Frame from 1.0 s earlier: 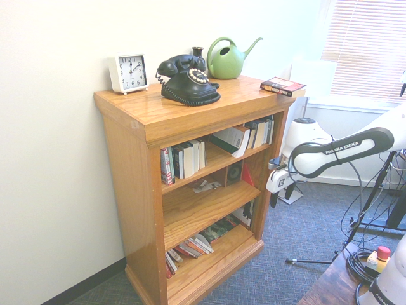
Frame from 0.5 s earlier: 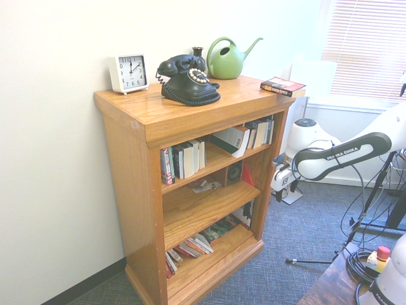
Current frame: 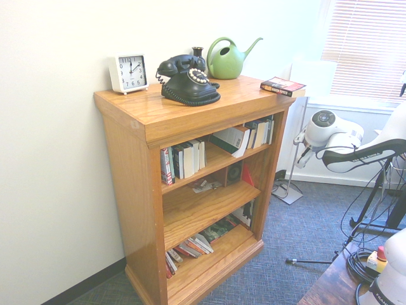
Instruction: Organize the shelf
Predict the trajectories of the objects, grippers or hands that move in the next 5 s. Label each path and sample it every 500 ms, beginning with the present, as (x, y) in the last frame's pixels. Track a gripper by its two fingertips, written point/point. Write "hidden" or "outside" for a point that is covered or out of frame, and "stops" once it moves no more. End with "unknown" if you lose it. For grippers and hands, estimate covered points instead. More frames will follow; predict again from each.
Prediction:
red and black paperback book: (283, 87) (283, 87) (283, 87) (283, 87) (283, 87) (283, 87) (283, 87) (284, 86) (285, 85) (291, 83) (292, 94)
gripper: (314, 149)/(303, 162) (314, 113)/(304, 129) (313, 105)/(303, 122) (318, 86)/(309, 103) (310, 87)/(302, 105) (301, 79)/(294, 98) (292, 78)/(286, 97) (292, 81)/(288, 94) (292, 86)/(290, 92) (299, 86)/(298, 89) (308, 96)/(306, 99)

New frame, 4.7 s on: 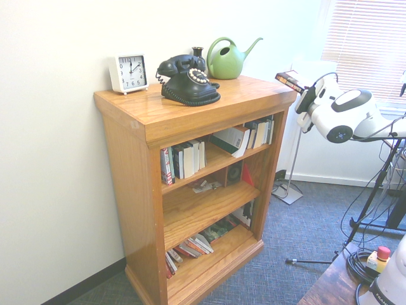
red and black paperback book: (295, 82) (290, 102) (284, 121) (270, 140) (255, 153) (241, 156) (230, 156) (226, 157) (223, 156) (213, 149) (211, 147)
gripper: (304, 87)/(302, 90) (310, 101)/(308, 104) (299, 124)/(296, 127) (285, 142)/(283, 144) (264, 154)/(262, 156) (248, 149)/(246, 151) (237, 149)/(235, 150) (236, 151)/(234, 153) (223, 156)/(221, 158) (213, 138)/(210, 139) (208, 145)/(206, 146)

